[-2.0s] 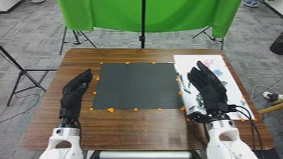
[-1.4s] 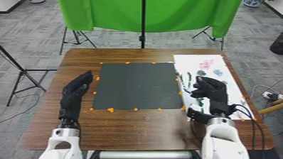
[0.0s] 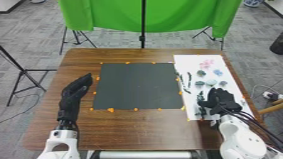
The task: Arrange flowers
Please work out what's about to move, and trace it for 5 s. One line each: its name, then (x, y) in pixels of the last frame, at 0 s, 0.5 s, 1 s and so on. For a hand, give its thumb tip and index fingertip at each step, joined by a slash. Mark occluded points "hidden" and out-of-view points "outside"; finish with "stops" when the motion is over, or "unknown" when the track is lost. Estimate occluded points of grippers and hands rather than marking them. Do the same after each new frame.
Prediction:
green leafy sprig: (201, 105) (200, 105) (184, 97) (168, 89) (139, 92) (117, 95) (119, 98) stops
left robot hand: (86, 87)/(91, 73) (86, 87)/(91, 74) (78, 87)/(83, 74) (71, 87)/(75, 75) (74, 89)/(78, 77) (77, 90)/(82, 79) (80, 90)/(86, 79) (80, 90)/(86, 79) (78, 92)/(83, 81) stops
right robot hand: (198, 103)/(210, 94) (195, 106)/(198, 98) (181, 97)/(185, 90) (167, 87)/(171, 82) (137, 88)/(141, 83) (113, 89)/(118, 84) (114, 88)/(121, 81) (131, 83)/(138, 74) (199, 77)/(207, 69) (223, 97)/(233, 91) (226, 105)/(233, 101)

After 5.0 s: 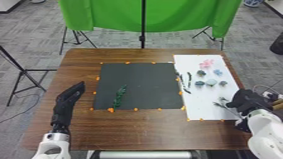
thin branched sprig with buds: (230, 107) (221, 94) (182, 94) (144, 94) (136, 96) stops
left robot hand: (79, 93)/(84, 81) (78, 94)/(83, 82) (79, 94)/(84, 83) (80, 94)/(85, 83) (81, 94)/(86, 83) (83, 94)/(88, 83) (84, 94)/(89, 83) (85, 94)/(90, 83) (85, 95)/(90, 83) (84, 96)/(89, 84) (84, 97)/(89, 85)
right robot hand: (226, 105)/(233, 101) (220, 92)/(225, 88) (182, 92)/(186, 88) (144, 92)/(148, 88) (137, 90)/(143, 85) (137, 87)/(145, 82) (138, 84)/(147, 79) (139, 101)/(149, 95) (133, 104)/(142, 99) (152, 92)/(163, 86) (172, 80)/(183, 73)

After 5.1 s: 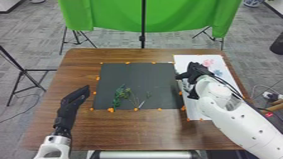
dark green forked stem: (184, 82) (184, 82) (183, 82) (183, 83) (175, 86) (166, 89) (161, 93) (158, 95) stops
blue-grey flower head: hidden hidden hidden hidden (200, 84) (200, 84) (200, 84) (200, 84) hidden (198, 85) (184, 78)
left robot hand: (84, 97)/(88, 85) (84, 96)/(89, 85) (85, 96)/(90, 85) (86, 96)/(91, 85) (86, 96)/(92, 85) (87, 96)/(92, 85) (88, 96)/(93, 85) (88, 96)/(94, 85) (84, 96)/(89, 84) (71, 91)/(74, 78) (60, 91)/(65, 79)
right robot hand: (176, 77)/(187, 71) (177, 79)/(185, 72) (178, 81)/(183, 73) (181, 83)/(184, 76) (173, 87)/(176, 82) (166, 89)/(170, 84) (162, 89)/(170, 84) (170, 85)/(179, 79) (188, 81)/(195, 74) (194, 87)/(198, 81) (181, 79)/(184, 74)

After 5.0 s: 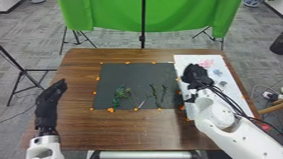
blue-grey flower head: (184, 78) (116, 77) (105, 94) (107, 94) stops
pale blue-white flower head: (211, 83) (211, 83) (211, 83) (211, 83) (211, 83) (211, 83) (211, 83) (210, 88) stops
left robot hand: (60, 91)/(65, 79) (59, 93)/(59, 83) (62, 93)/(61, 83) (62, 94)/(64, 82) (62, 95)/(66, 81) (60, 96)/(66, 82) (61, 96)/(67, 83) (62, 96)/(68, 83) stops
right robot hand: (181, 79)/(184, 74) (113, 78)/(116, 72) (102, 95)/(103, 89) (103, 95)/(104, 87) (109, 89)/(109, 79) (142, 68)/(143, 54) (205, 76)/(211, 69) (205, 83)/(209, 78) (202, 84)/(207, 77) (201, 90)/(207, 82) (203, 90)/(206, 85)

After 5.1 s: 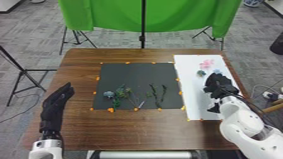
pale blue-white flower head: (208, 88) (151, 72) (120, 71) (116, 77) (118, 81) (119, 83) stops
blue-grey flower head: hidden (223, 83) (223, 83) (223, 83) (223, 83) (223, 83) (223, 83) (223, 82) (199, 76) (154, 74) (125, 90)
left robot hand: (64, 95)/(70, 83) (64, 94)/(71, 81) (65, 92)/(71, 79) (65, 92)/(71, 79) (65, 92)/(71, 79) (65, 93)/(71, 80) (66, 94)/(71, 81) (66, 94)/(72, 81) (67, 94)/(72, 82) (68, 94)/(72, 82) (69, 93)/(71, 82)
right robot hand: (204, 90)/(206, 85) (150, 73)/(151, 68) (119, 73)/(119, 67) (116, 79)/(114, 72) (120, 70)/(119, 61) (158, 60)/(161, 50) (214, 66)/(222, 58) (218, 82)/(225, 76) (196, 76)/(199, 71) (152, 75)/(153, 70) (125, 91)/(123, 85)

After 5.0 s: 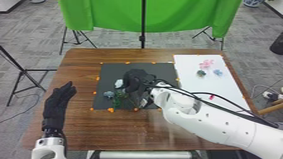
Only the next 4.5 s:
blue-grey flower head: (201, 73) (201, 73) (201, 73) (201, 73) (201, 73) (197, 72) (192, 70) (151, 82) (141, 89) (139, 94)
right robot hand: (125, 91)/(123, 85) (125, 93)/(123, 86) (125, 95)/(122, 87) (131, 84)/(127, 76) (191, 62)/(195, 53) (190, 66)/(194, 59) (189, 70)/(193, 66) (149, 82)/(151, 76) (139, 89)/(141, 83) (145, 82)/(148, 73)

